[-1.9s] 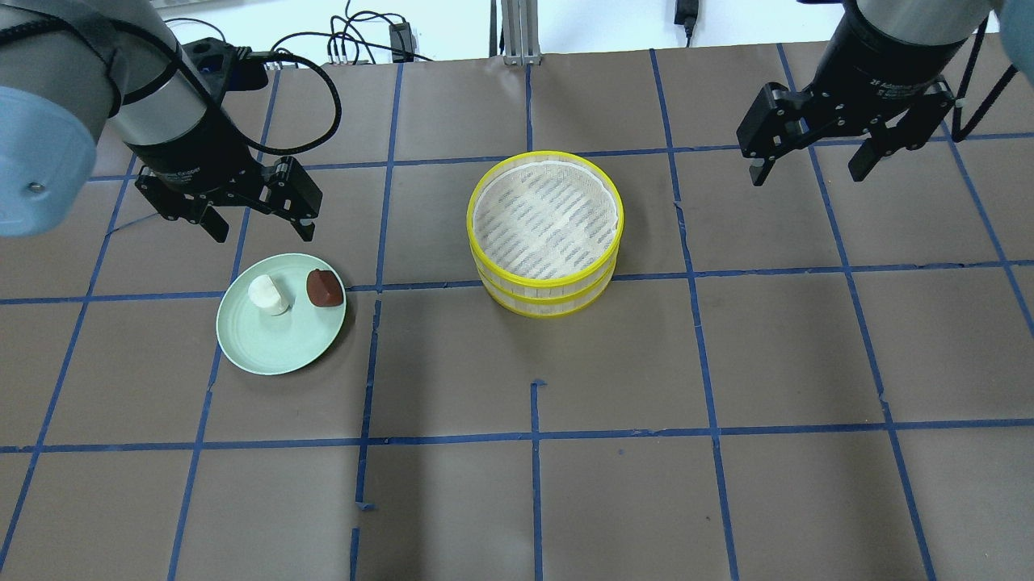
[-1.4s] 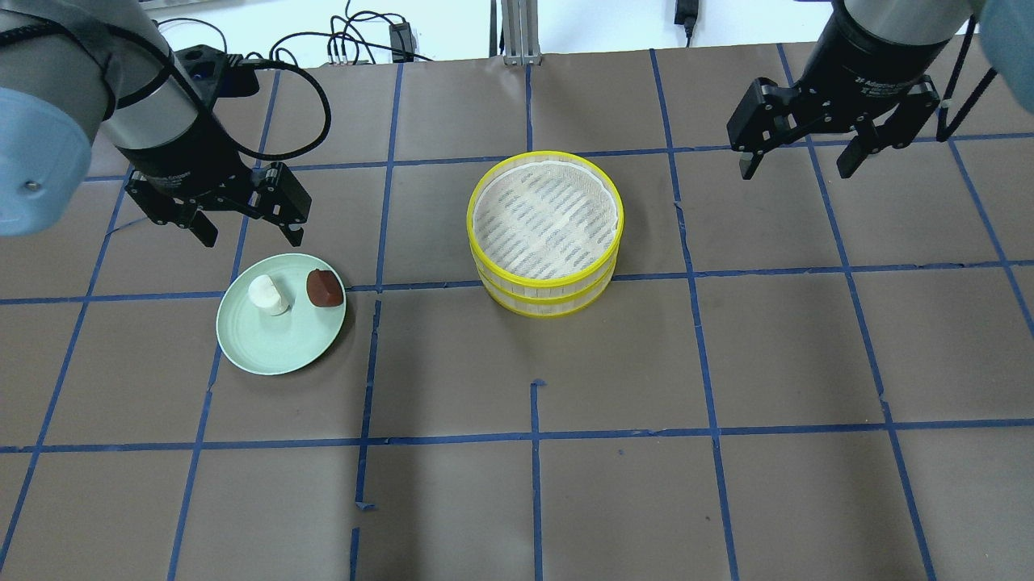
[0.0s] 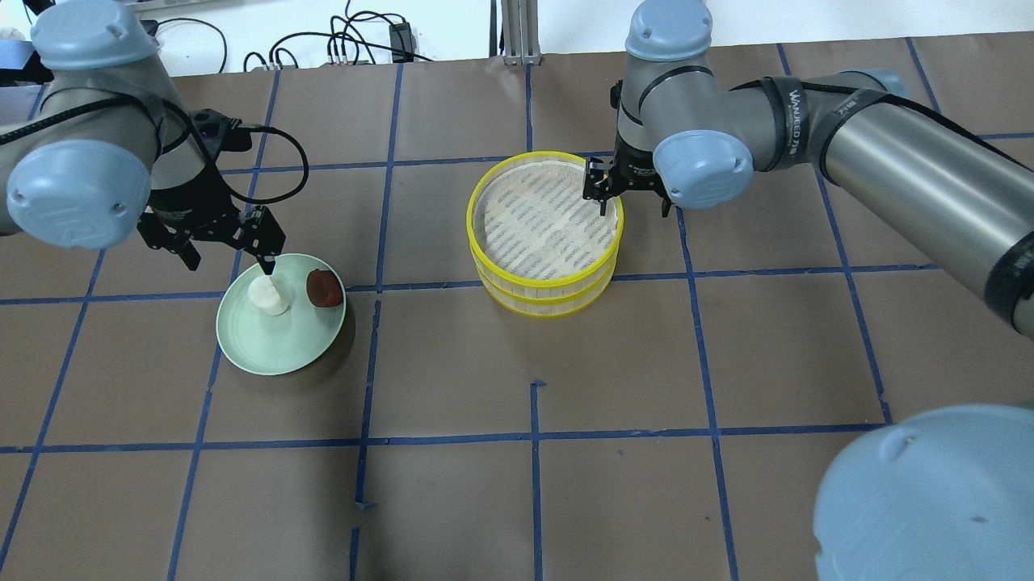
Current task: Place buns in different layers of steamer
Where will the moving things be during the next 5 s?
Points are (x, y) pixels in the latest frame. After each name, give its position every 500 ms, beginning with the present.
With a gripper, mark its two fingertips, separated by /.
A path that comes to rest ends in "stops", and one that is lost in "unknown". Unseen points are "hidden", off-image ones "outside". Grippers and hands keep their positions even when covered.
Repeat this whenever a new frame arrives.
yellow-rimmed steamer tier: (545, 224) (550, 221) (548, 213) (617, 228) (687, 244) (755, 260) (755, 260) (755, 260) (755, 259) (754, 256) (748, 246)
white bun: (268, 295) (268, 295) (268, 295) (269, 296) (270, 298) (274, 298) (347, 266) (420, 234) (481, 215) (503, 229) (498, 239)
robot's left gripper: (202, 265)/(271, 269) (217, 283)/(280, 284) (224, 293)/(283, 292) (229, 300)/(285, 298) (238, 299)/(290, 297) (259, 304)/(278, 304) (242, 237)/(248, 237) (367, 209)/(373, 209) (489, 209)/(495, 208) (490, 210)/(523, 203) (423, 198)/(483, 195)
robot's right gripper: (605, 210)/(662, 212) (622, 216)/(639, 217) (618, 210)/(624, 210) (710, 176)/(716, 176) (816, 214)/(822, 213) (822, 247)/(828, 247) (823, 250)/(828, 250) (823, 251)/(828, 250) (823, 246)/(829, 246) (823, 245)/(829, 245) (818, 236)/(824, 236)

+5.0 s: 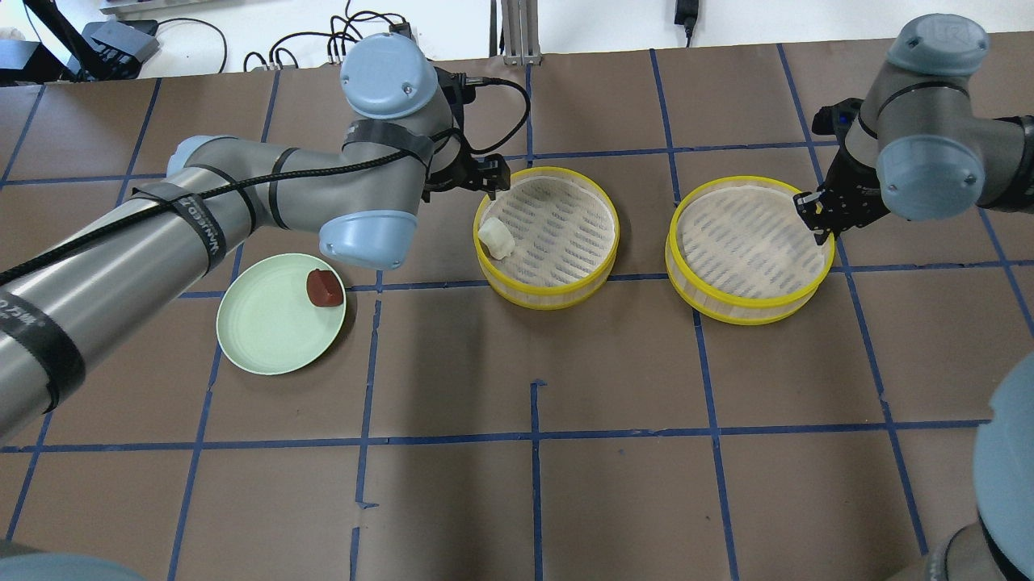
yellow-rimmed steamer tier: (750, 250) (716, 190) (611, 163) (572, 184) (538, 202) (541, 204) (545, 210) (547, 212) (548, 211) (550, 211) (556, 220)
brown bun: (325, 287) (325, 287) (325, 287) (325, 287) (325, 288) (320, 286) (315, 267) (358, 224) (426, 206) (445, 204) (433, 208)
robot's left gripper: (431, 197)/(491, 194) (315, 232)/(375, 234) (271, 267)/(329, 269) (280, 278)/(335, 279) (290, 281)/(336, 281) (306, 284)/(323, 284) (308, 262)/(311, 262) (348, 210)/(350, 210) (437, 196)/(440, 195) (439, 193)/(441, 193) (428, 198)/(431, 198)
robot's right gripper: (819, 239)/(825, 239) (791, 190)/(797, 191) (679, 186)/(685, 188) (614, 208)/(620, 210) (606, 223)/(612, 225) (609, 227)/(614, 229) (614, 234)/(620, 236) (615, 238)/(620, 240) (616, 238)/(621, 241) (620, 235)/(625, 237) (626, 244)/(632, 246)

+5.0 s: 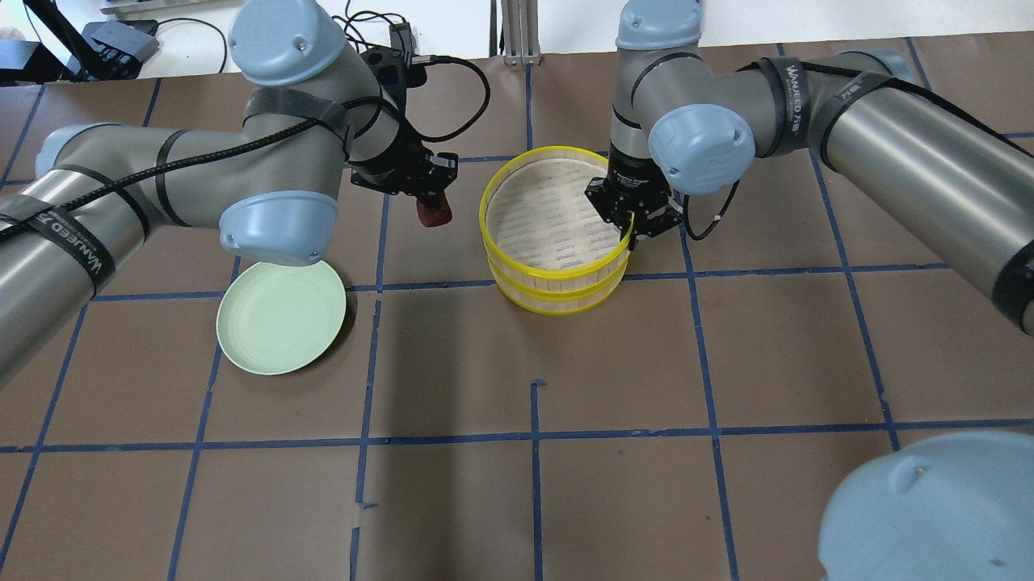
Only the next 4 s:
brown bun: (433, 208) (437, 199) (477, 188) (517, 192) (528, 208) stops
robot's left gripper: (429, 198)/(432, 198) (429, 191)/(431, 191) (466, 178)/(468, 177) (520, 176)/(523, 174) (506, 184)/(545, 161) (408, 169)/(469, 159) (294, 174)/(367, 161) (250, 210)/(331, 199) (243, 222)/(325, 210)
robot's right gripper: (626, 244)/(632, 246) (619, 248)/(637, 254) (661, 180)/(723, 202) (759, 148)/(847, 170) (723, 170)/(814, 180) (715, 202)/(801, 201) (717, 193)/(804, 191) (721, 185)/(809, 183) (722, 184)/(810, 182)

